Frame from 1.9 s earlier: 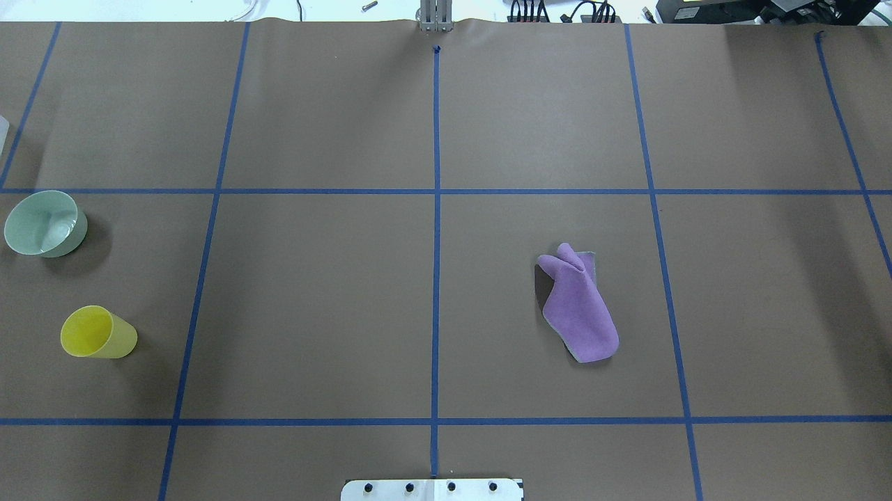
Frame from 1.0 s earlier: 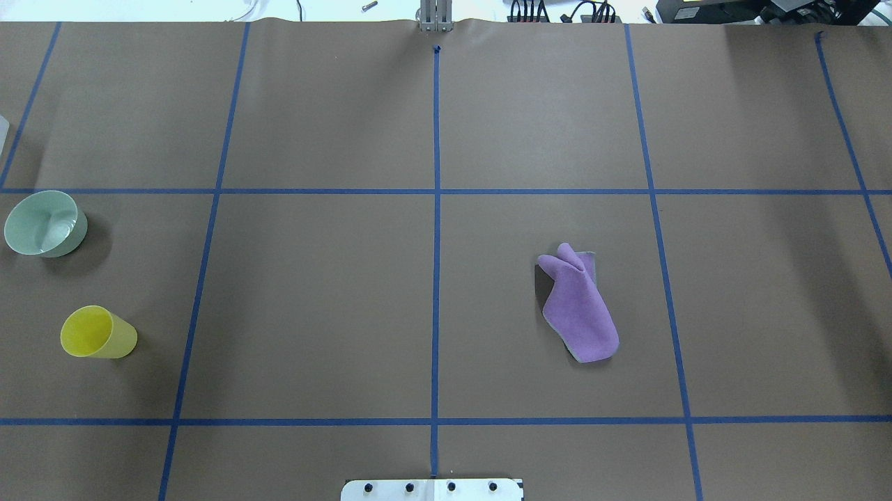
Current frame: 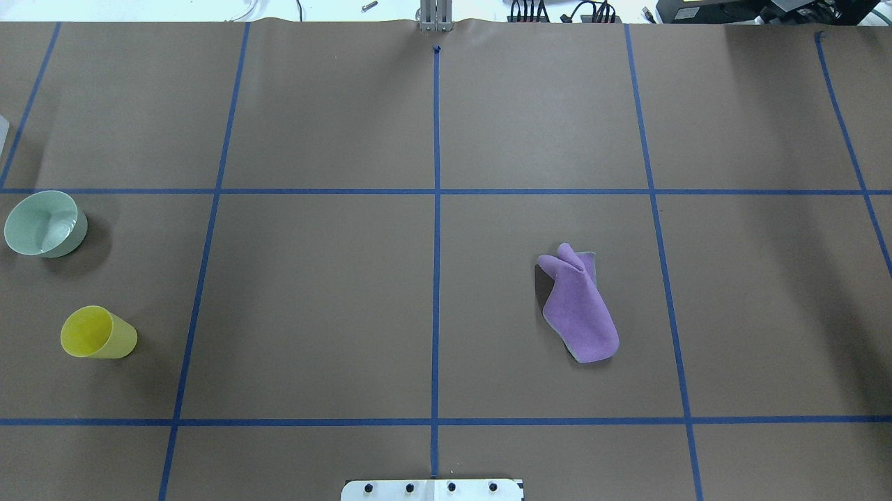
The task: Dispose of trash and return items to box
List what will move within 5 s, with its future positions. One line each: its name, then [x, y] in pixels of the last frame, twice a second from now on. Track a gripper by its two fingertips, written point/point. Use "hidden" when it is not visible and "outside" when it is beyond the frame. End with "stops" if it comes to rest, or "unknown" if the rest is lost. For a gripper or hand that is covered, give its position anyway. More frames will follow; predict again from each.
pale green bowl: [45, 224] [45, 224] [45, 224] [45, 224] [53, 209] [61, 195] hidden hidden hidden hidden hidden
left gripper: outside [24, 186]/[20, 196] [46, 198]/[42, 207] [58, 208]/[54, 217] [50, 199]/[46, 208] [42, 188]/[38, 196] outside outside outside outside outside

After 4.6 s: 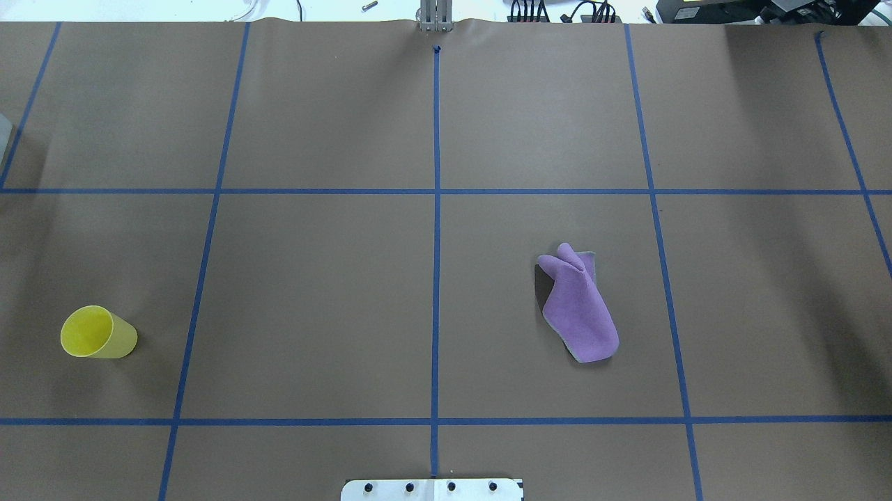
left gripper: outside outside outside [57, 174]/[51, 186] [70, 246]/[63, 258] [81, 308]/[74, 319] [82, 308]/[75, 318] [83, 308]/[76, 317] outside outside outside

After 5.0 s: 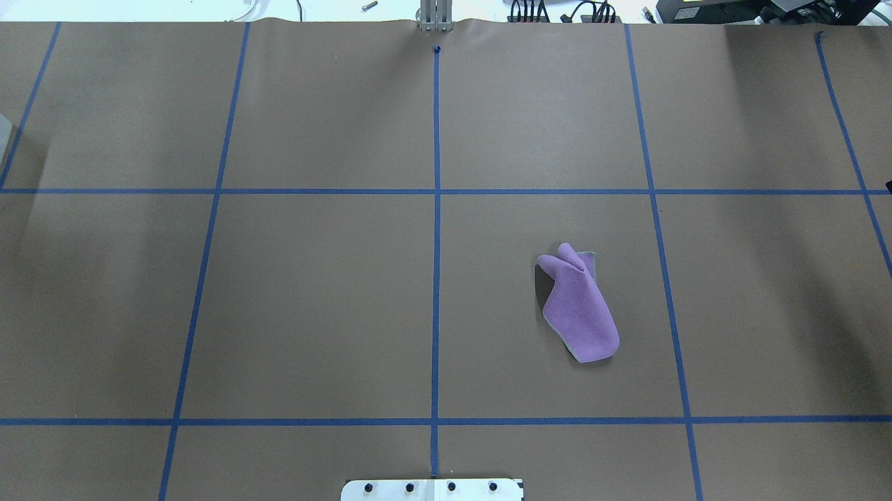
right gripper: [886, 184]/[891, 192] [885, 182]/[889, 192] [883, 181]/[888, 192] [880, 179]/[886, 191] [859, 176]/[865, 189] [779, 183]/[784, 196] [688, 205]/[692, 217] [636, 234]/[639, 247] [584, 263]/[586, 277] [553, 274]/[554, 288] [548, 262]/[551, 274]

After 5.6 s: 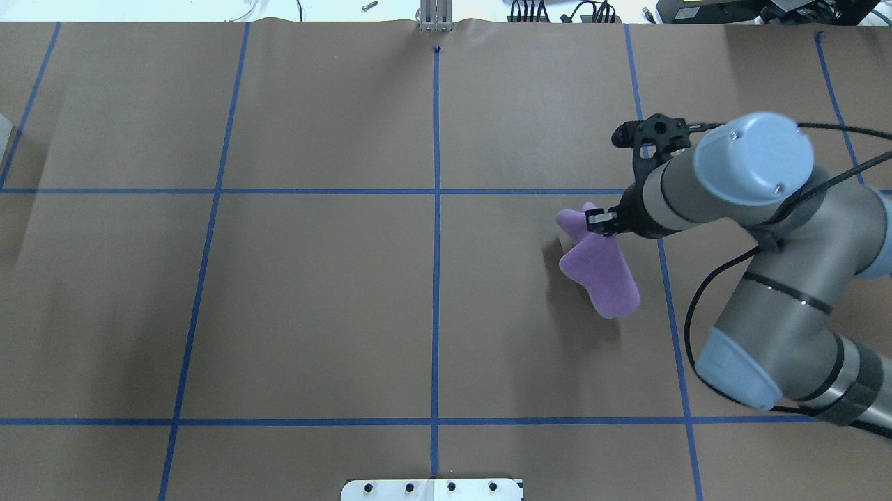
purple cloth: [599, 262] [739, 227] [878, 192] hidden hidden hidden hidden hidden hidden hidden hidden

